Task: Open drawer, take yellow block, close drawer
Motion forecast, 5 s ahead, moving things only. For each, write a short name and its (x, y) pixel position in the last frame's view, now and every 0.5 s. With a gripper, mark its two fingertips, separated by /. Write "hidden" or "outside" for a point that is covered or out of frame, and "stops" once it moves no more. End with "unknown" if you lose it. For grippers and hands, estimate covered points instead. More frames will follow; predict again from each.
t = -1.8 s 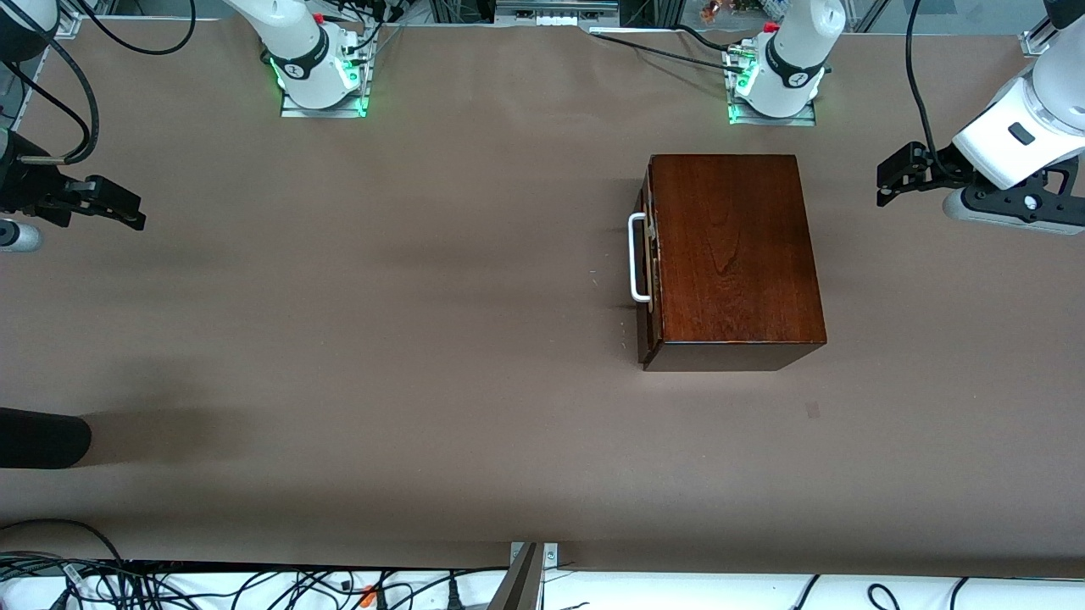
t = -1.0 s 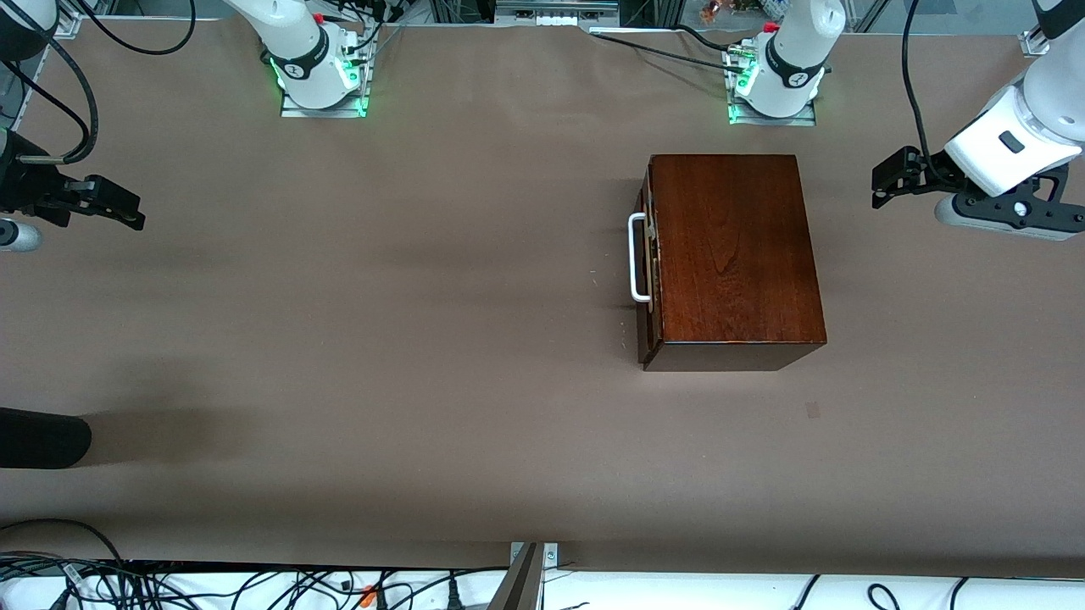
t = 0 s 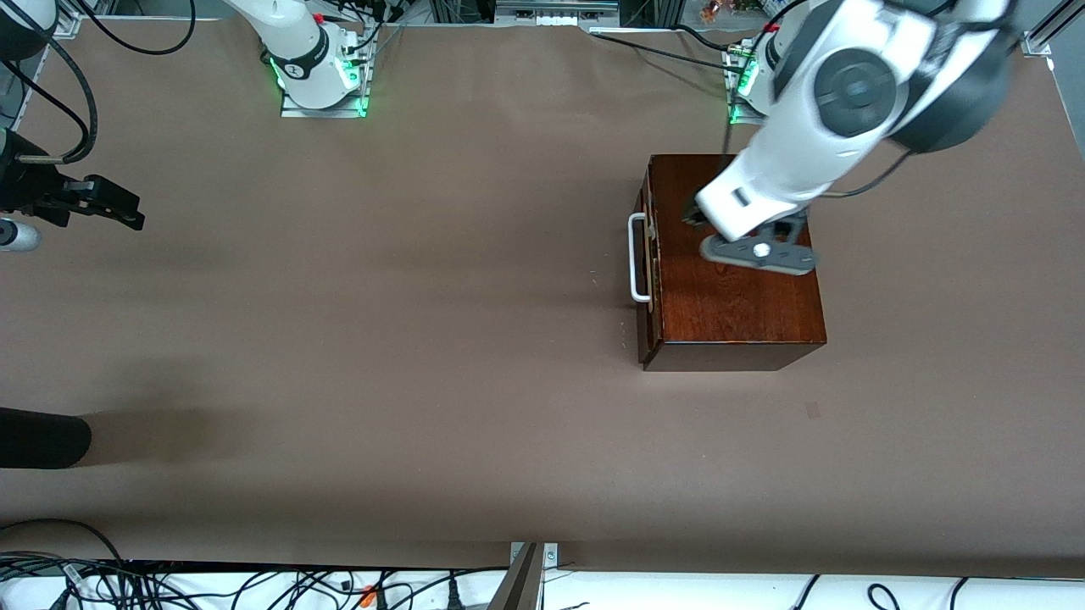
wooden drawer with white handle: (719, 258) (719, 258) (719, 258) (719, 258) (719, 258) (712, 258) (701, 258) (684, 258) (675, 258) stops
yellow block: hidden hidden hidden hidden hidden hidden (658, 225) (644, 225) (635, 224) stops
robot's left gripper: (697, 225)/(757, 235) (602, 229)/(655, 235) (593, 252)/(642, 253) (593, 254)/(639, 253) (593, 263)/(638, 260) (586, 265)/(630, 260) (574, 265)/(619, 260) (556, 263)/(602, 258) (543, 262)/(589, 257) stops

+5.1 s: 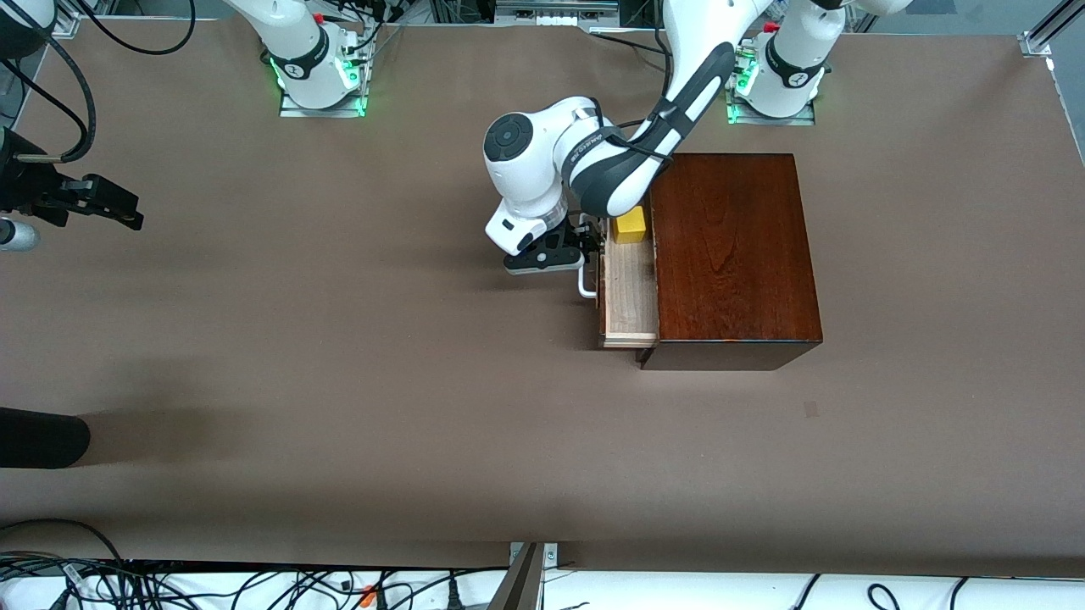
wooden drawer with white handle: (668, 258) (668, 258) (668, 258) (668, 258) (658, 258) (645, 258) stops
yellow block: (629, 224) (629, 224) (629, 224) (629, 224) (617, 224) (601, 224) stops
robot's left gripper: (539, 262)/(584, 257) (539, 262)/(584, 257) (539, 262)/(584, 257) (541, 263)/(586, 258) (541, 263)/(586, 258) (489, 223)/(536, 221) (489, 221)/(537, 217) (539, 210)/(596, 204) (652, 233)/(720, 229) (793, 252)/(865, 258) (899, 242)/(970, 249)
robot's right gripper: (68, 220)/(137, 223) (68, 220)/(137, 223) (68, 220)/(137, 223) (68, 220)/(137, 223) (68, 220)/(137, 223) (68, 220)/(137, 223) (68, 220)/(137, 223) (67, 219)/(137, 222) (136, 187)/(196, 200) (334, 147)/(377, 186) (511, 145)/(522, 196)

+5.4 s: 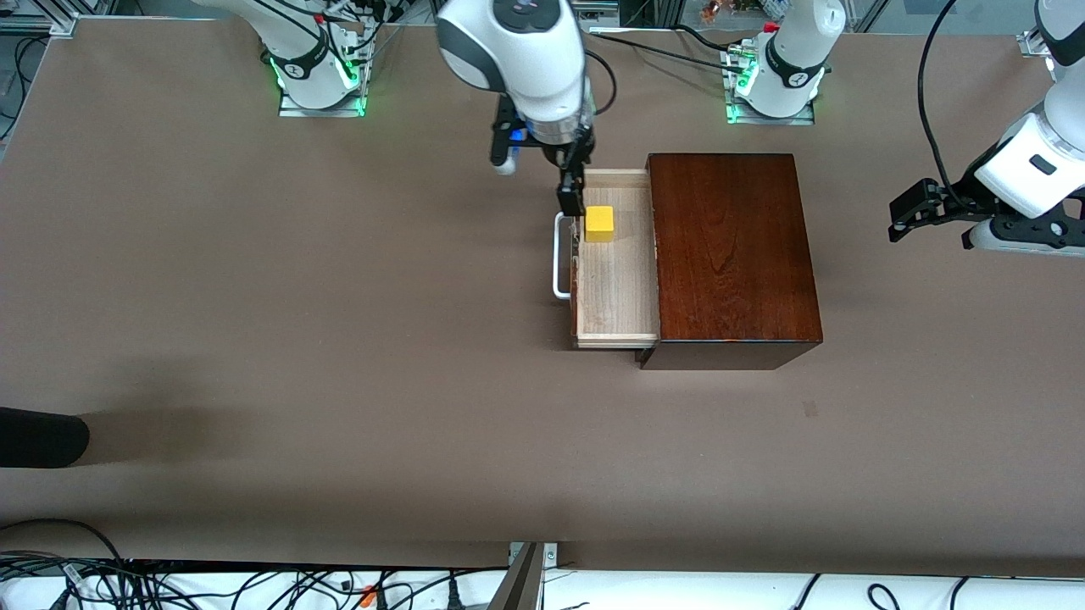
yellow block: (598, 224) (598, 224) (598, 224) (598, 224) (601, 218) (532, 219) (392, 219) (244, 224) (182, 242) (181, 256) (192, 264)
robot's left gripper: (893, 236)/(962, 242) (879, 235)/(947, 242) (868, 233)/(936, 241) stops
robot's right gripper: (584, 165)/(579, 212) (606, 199)/(601, 244) (601, 200)/(603, 243) (594, 200)/(598, 240) (598, 210)/(600, 235) (547, 195)/(554, 225) (377, 217)/(397, 244) (213, 214)/(239, 229) (169, 243)/(195, 248) (156, 262)/(183, 263) (184, 271)/(209, 271)

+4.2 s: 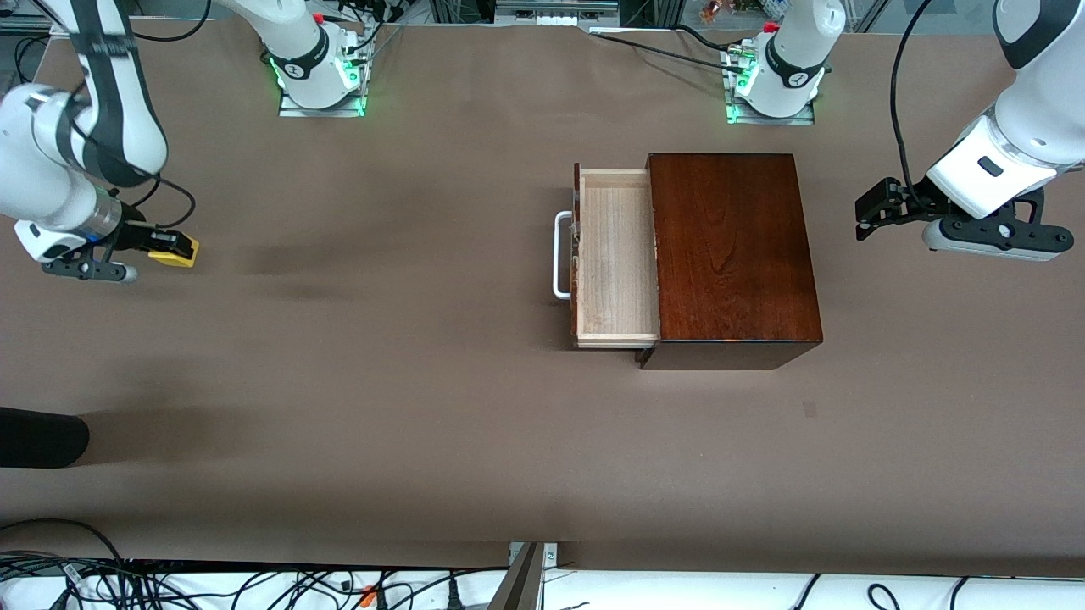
yellow block: (175, 251) (185, 259) (196, 268) stops
robot's left gripper: (861, 235)/(928, 243) (862, 235)/(930, 243) (863, 235)/(931, 243) (865, 231)/(932, 239) (745, 213)/(802, 234) (607, 191)/(650, 230) (524, 189)/(535, 237) (536, 214)/(524, 257) (547, 225)/(535, 268) (551, 222)/(543, 267) (553, 223)/(546, 268)
robot's right gripper: (160, 252)/(187, 255) (174, 268)/(199, 268) (185, 272)/(209, 272) (169, 282)/(211, 281) (149, 301)/(193, 298) (127, 298)/(178, 299) (95, 281)/(156, 279) (78, 261)/(144, 258) (90, 240)/(155, 241) (81, 217)/(146, 221) (83, 214)/(149, 217)

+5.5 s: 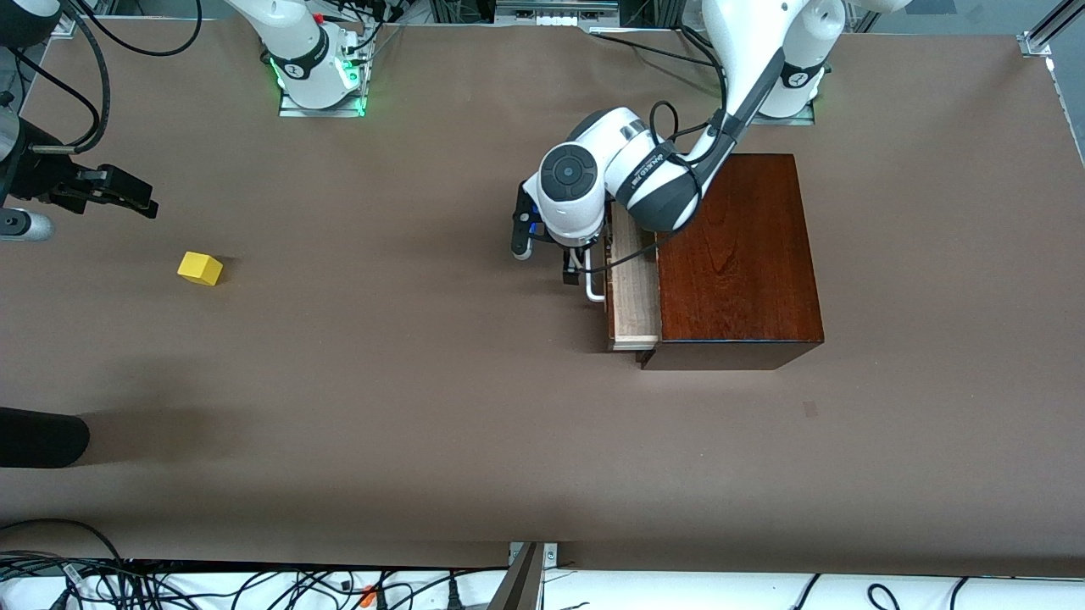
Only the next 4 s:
wooden drawer with white handle: (676, 258) (699, 258) (708, 258) stops
robot's left gripper: (579, 228)/(575, 273) (607, 238)/(605, 285) (614, 240)/(612, 287) (626, 242)/(623, 289) (621, 237)/(626, 286) (642, 210)/(672, 261) (749, 222)/(802, 264) (841, 220)/(912, 232) (888, 220)/(957, 222)

